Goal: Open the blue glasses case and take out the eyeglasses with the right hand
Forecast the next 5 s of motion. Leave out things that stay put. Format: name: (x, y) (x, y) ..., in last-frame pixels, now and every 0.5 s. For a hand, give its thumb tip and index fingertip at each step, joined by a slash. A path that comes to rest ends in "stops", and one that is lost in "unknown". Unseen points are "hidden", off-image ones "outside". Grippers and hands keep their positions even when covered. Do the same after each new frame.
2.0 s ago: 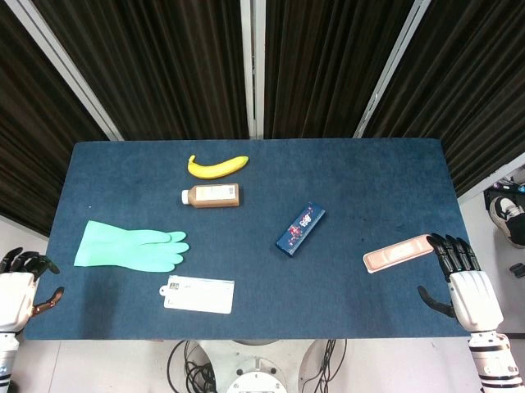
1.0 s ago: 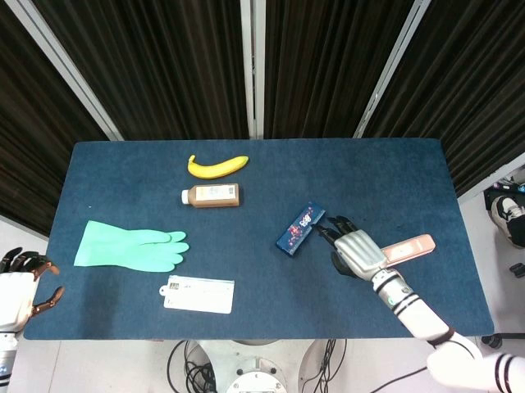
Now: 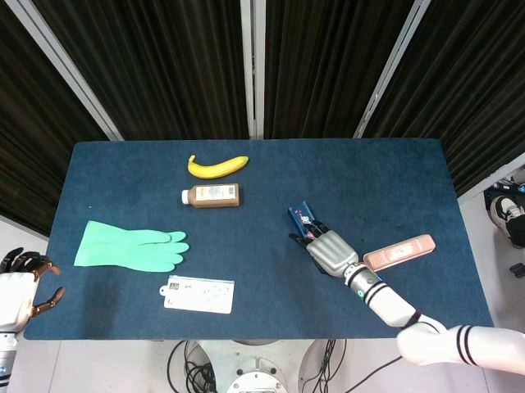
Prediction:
blue glasses case: (310, 230) (311, 231) (301, 235) (297, 239) (296, 240) (296, 238) (309, 244) (306, 236) (304, 234) (300, 235) (271, 246)
thin-framed eyeglasses: hidden hidden hidden hidden hidden hidden (311, 244) (312, 243) (313, 243) (309, 244) (273, 259)
right robot hand: (313, 255)/(290, 235) (349, 229)/(331, 204) (306, 232)/(286, 210) (298, 231)/(280, 209) (299, 234)/(281, 214) (297, 236)/(284, 222) (307, 239)/(297, 227) (298, 225)/(282, 200) (335, 216)/(319, 181) (333, 218)/(315, 184) (292, 246)/(266, 221)

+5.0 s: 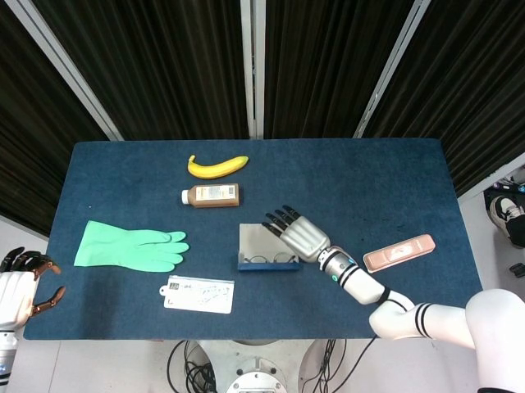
blue glasses case: (269, 247) (267, 250) (266, 251) (294, 250) (308, 251) (310, 253) (292, 257) (283, 259) stops
thin-framed eyeglasses: (270, 260) hidden hidden (297, 257) (298, 258) (300, 258) (281, 254) (271, 251) stops
right robot hand: (289, 248)/(262, 223) (258, 275)/(229, 260) (245, 276)/(215, 266) (274, 251)/(251, 235) (288, 246)/(264, 227) (286, 253)/(257, 235) (271, 245)/(244, 225) (267, 237)/(245, 216) (265, 244)/(250, 233) stops

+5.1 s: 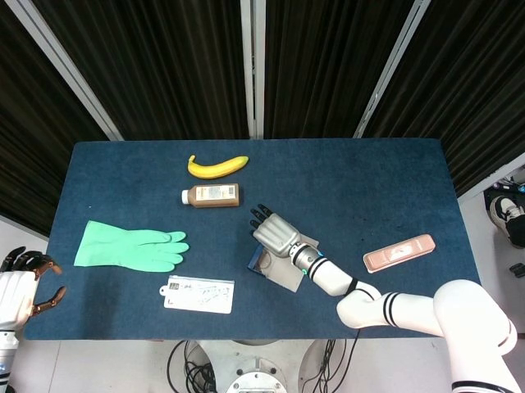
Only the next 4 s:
blue glasses case: (283, 259) (284, 247) (288, 237) (291, 233) (288, 230) stops
thin-framed eyeglasses: (271, 251) (273, 237) (285, 237) (302, 252) (305, 255) (305, 255) (304, 255) (280, 271) (260, 284)
right robot hand: (262, 242)/(250, 233) (268, 231)/(257, 218) (275, 222)/(264, 206) (280, 219)/(270, 202) (298, 236)/(274, 200) (307, 253)/(296, 239) (304, 255)/(294, 244) (281, 270)/(271, 260) (269, 276)/(250, 258)

